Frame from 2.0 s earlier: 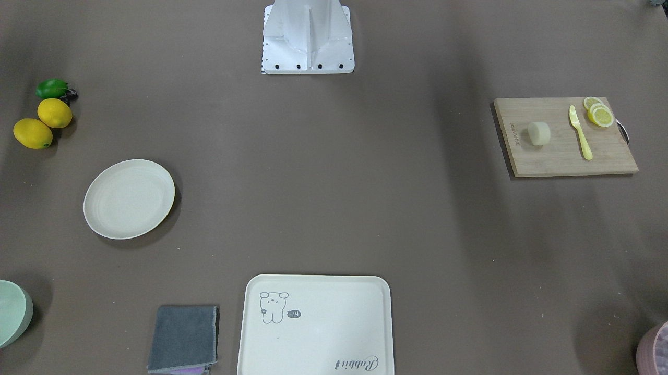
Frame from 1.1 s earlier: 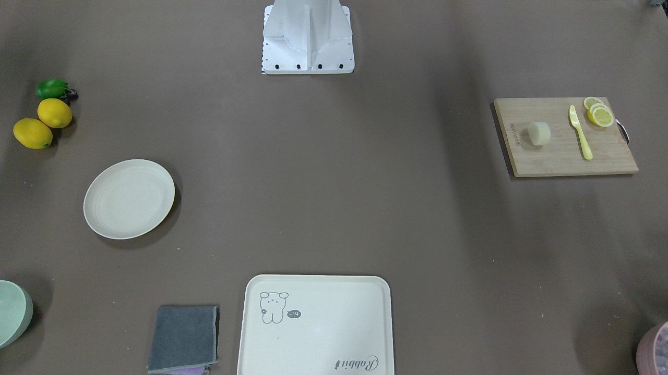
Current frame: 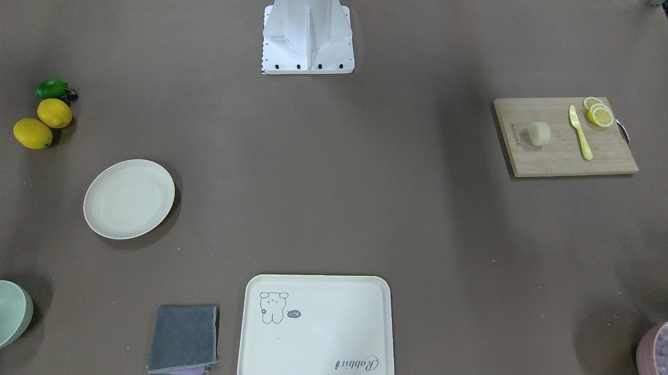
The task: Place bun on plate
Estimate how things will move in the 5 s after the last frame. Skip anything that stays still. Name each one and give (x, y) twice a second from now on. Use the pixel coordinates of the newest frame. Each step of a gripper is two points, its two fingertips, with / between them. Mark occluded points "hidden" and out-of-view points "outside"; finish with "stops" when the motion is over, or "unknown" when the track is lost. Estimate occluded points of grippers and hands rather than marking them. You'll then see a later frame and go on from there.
round cream plate: (129, 199) (129, 199) (129, 199) (130, 199) (130, 199) (130, 199) (150, 195) (184, 188) (256, 185) (297, 175) (327, 163)
robot's left gripper: outside outside (663, 139)/(627, 125) (634, 140)/(600, 126) (630, 140)/(596, 125) stops
robot's right gripper: outside outside (27, 139)/outside (69, 165)/(39, 169) (93, 197)/(67, 199) (106, 196)/(88, 198) (106, 194)/(103, 194) (131, 187)/(130, 187) (218, 177)/(217, 177) (284, 157)/(282, 157) (296, 147)/(291, 146)

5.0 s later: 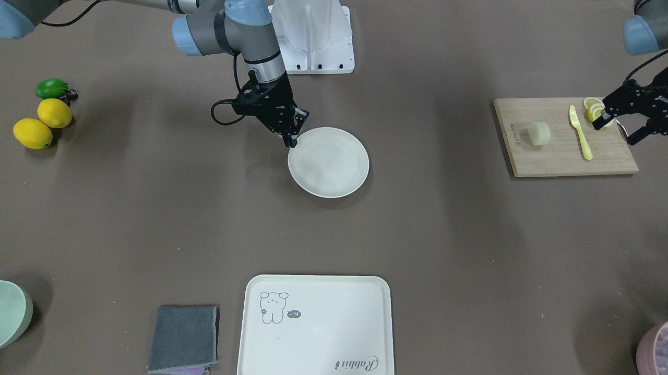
small pale bun: (539, 133) (539, 133) (539, 133) (539, 133) (539, 133) (533, 133) (527, 133) (509, 133) (442, 139) (379, 142) (335, 143)
robot's left gripper: (628, 142)/(595, 128) (624, 142)/(592, 129) (588, 151)/(554, 142) (573, 144)/(539, 140) (565, 136)/(532, 132) (555, 137)/(527, 134) (546, 138)/(529, 136) (515, 137)/(511, 136) (457, 147)/(455, 146) (373, 146)/(370, 146) (335, 145)/(333, 145)
robot's right gripper: (296, 147)/(291, 146) (300, 148)/(274, 146) (252, 154)/(213, 149) (149, 146)/(102, 145) (36, 128)/outside outside outside outside outside outside outside

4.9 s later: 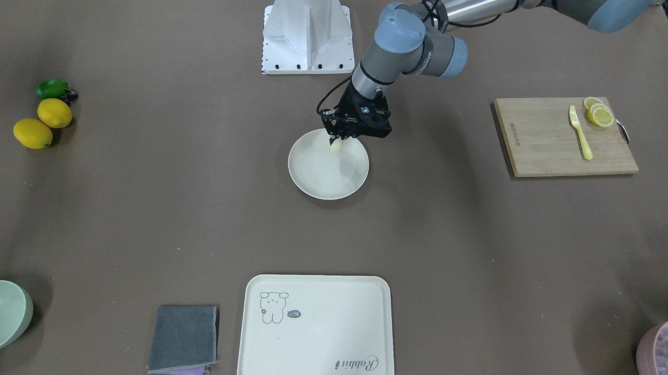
small pale bun: (335, 142) (335, 148) (335, 153) (333, 155) stops
robot's left gripper: (337, 145)/(334, 145) (338, 151)/(326, 149) (343, 152)/(318, 149) (343, 150)/(313, 146) (376, 143)/(340, 141) (494, 134)/(451, 133) (660, 143)/(609, 137) outside outside outside outside

